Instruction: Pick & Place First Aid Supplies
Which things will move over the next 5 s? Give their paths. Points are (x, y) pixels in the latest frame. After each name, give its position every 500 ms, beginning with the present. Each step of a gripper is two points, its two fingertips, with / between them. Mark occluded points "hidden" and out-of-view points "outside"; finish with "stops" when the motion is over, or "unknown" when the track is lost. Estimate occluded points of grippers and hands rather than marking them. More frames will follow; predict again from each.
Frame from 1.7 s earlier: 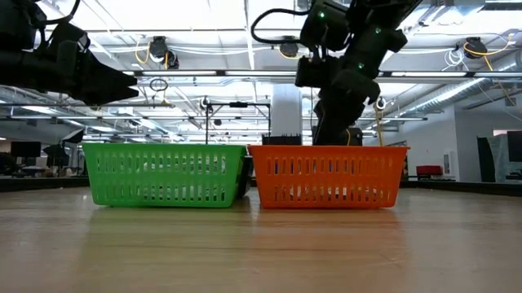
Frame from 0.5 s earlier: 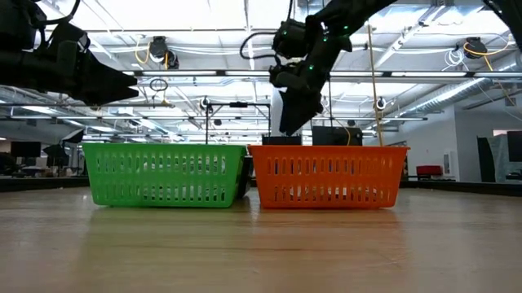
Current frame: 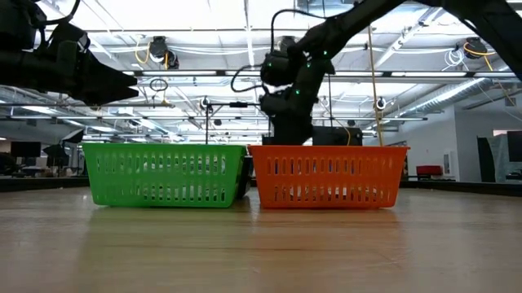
robot's right gripper: (275, 148)/(283, 151) (277, 177)/(284, 178) (279, 181)/(282, 182) (284, 185)/(284, 185) (284, 141)/(284, 141) (288, 133)/(288, 133) (301, 126)/(301, 126) (292, 139)/(292, 139) (306, 153)/(302, 153) (310, 138)/(307, 139) (312, 126)/(308, 129)

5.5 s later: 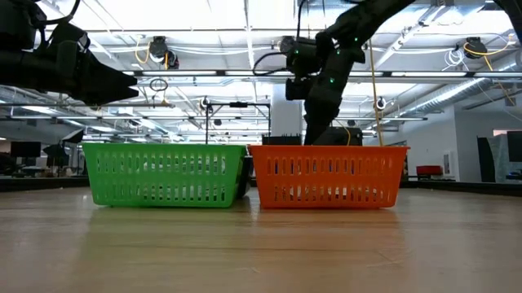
small printed packet: hidden hidden hidden hidden hidden (306, 135) (296, 122) hidden hidden hidden hidden
robot's right gripper: (303, 140)/(303, 141) (305, 162)/(306, 161) (311, 186)/(311, 185) (311, 181)/(311, 181) (307, 140)/(307, 140) (304, 131)/(304, 131) (296, 117)/(296, 117) (289, 132)/(289, 132) (294, 150)/(295, 149) (275, 114)/(281, 117) (311, 63)/(317, 68)

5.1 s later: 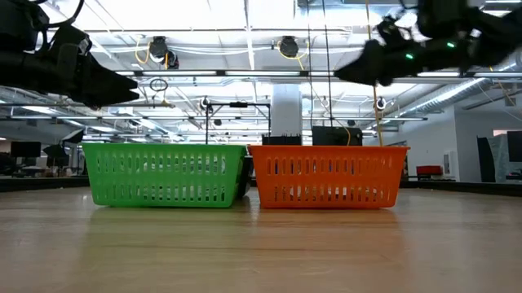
robot's right gripper: (325, 63)/(331, 66) (370, 76)/(376, 81) (380, 89)/(385, 96) (391, 92)/(396, 103) (394, 78)/(398, 90) stops

